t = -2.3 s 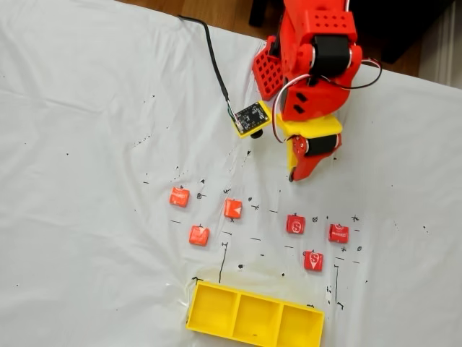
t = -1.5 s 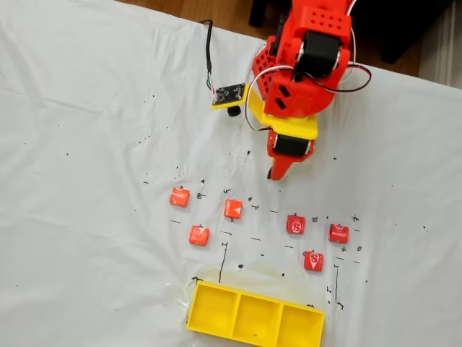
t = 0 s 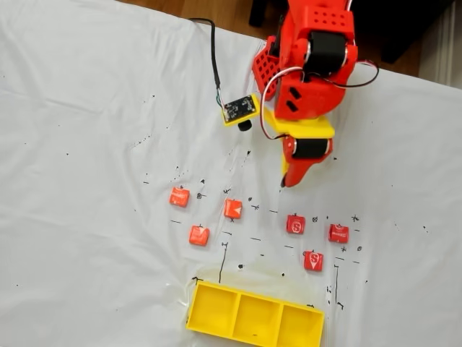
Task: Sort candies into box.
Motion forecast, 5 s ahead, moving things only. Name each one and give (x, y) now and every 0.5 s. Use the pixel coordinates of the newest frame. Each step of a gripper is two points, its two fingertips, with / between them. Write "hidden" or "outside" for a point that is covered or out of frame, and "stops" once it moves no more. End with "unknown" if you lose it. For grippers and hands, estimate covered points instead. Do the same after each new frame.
gripper: (284, 186)/(284, 179) (311, 182)/(311, 175) (338, 177)/(338, 171) (348, 197)/(347, 184) (346, 232)/(344, 209) (344, 252)/(342, 224) (343, 248)/(341, 224) (341, 243)/(340, 225) (335, 251)/(334, 234) (324, 266)/(324, 248) (314, 282)/(314, 263)

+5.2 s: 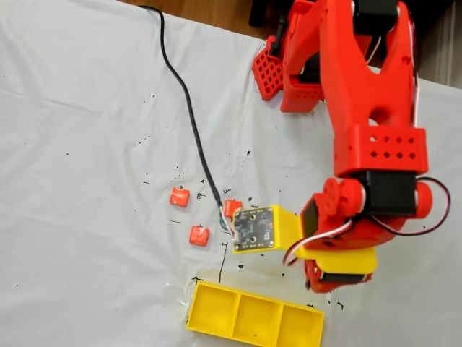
red wrapped candy: hidden (304, 330) (301, 332) (297, 334) (292, 331) (299, 320) stops
gripper: (310, 288)/(310, 269) (306, 329)/(307, 308) (305, 346)/(305, 325) (306, 346)/(304, 325) (312, 343)/(303, 321) (304, 318)/(305, 296) (312, 266)/(312, 248) (313, 275)/(312, 243) (313, 285)/(313, 248) (315, 281)/(314, 250) (314, 279)/(314, 251)

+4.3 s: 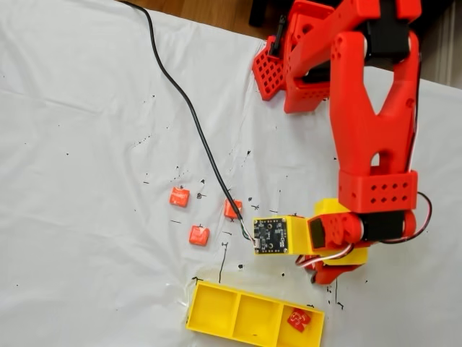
red wrapped candy: (313, 261) (313, 261) (313, 261) hidden (308, 280) (282, 305) (267, 319) (259, 325) (251, 327) (244, 322) (244, 322)
gripper: (315, 282)/(314, 249) (314, 280)/(314, 250) (314, 278)/(314, 252) (314, 269)/(314, 253) (311, 286)/(311, 266) (282, 324)/(285, 298) (267, 338)/(270, 312) (267, 343)/(267, 313) (268, 346)/(267, 312) (270, 329)/(272, 297) (286, 274)/(287, 255)

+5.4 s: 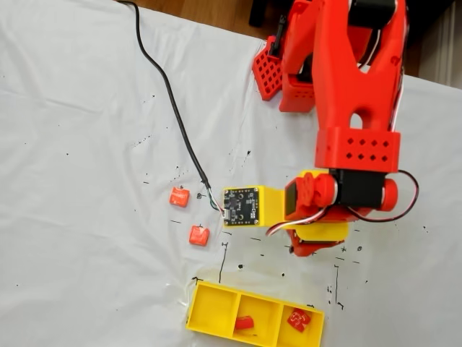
gripper: (293, 252)/(293, 220) (296, 258)/(294, 218) (295, 253)/(295, 216) (295, 241)/(295, 216) (286, 247)/(287, 229) (254, 281)/(256, 261) (214, 320)/(218, 300) (211, 325)/(216, 305) (210, 336)/(215, 307) (208, 343)/(215, 307) (224, 276)/(228, 256)

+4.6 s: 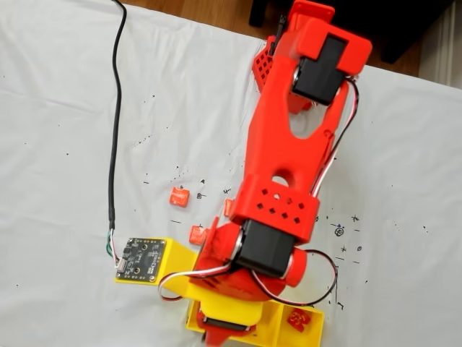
orange wrapped candy: (232, 208) hidden hidden hidden hidden hidden hidden hidden hidden (281, 270) (295, 315)
gripper: (207, 341)/(215, 307) (228, 260)/(231, 243) (230, 246)/(233, 219) (235, 239)/(234, 204) (234, 239)/(233, 201) (233, 237)/(232, 200) (233, 226)/(233, 201) (236, 221)/(237, 204) (251, 242)/(253, 221) (281, 288)/(283, 263) (296, 335)/(298, 308)

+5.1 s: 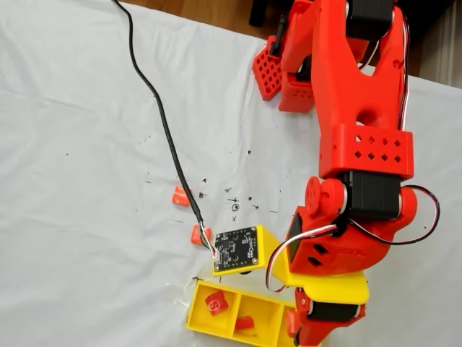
orange wrapped candy: (297, 323) (302, 321) (292, 327) (284, 330) stops
gripper: (297, 343)/(300, 316) (304, 339)/(305, 314) (312, 344)/(306, 316) (318, 346)/(306, 317) (306, 317)/(307, 296) (273, 264)/(274, 249) (221, 233)/(223, 216) (202, 244)/(206, 212) (196, 263)/(200, 226) (198, 262)/(201, 227) (198, 251)/(201, 227)

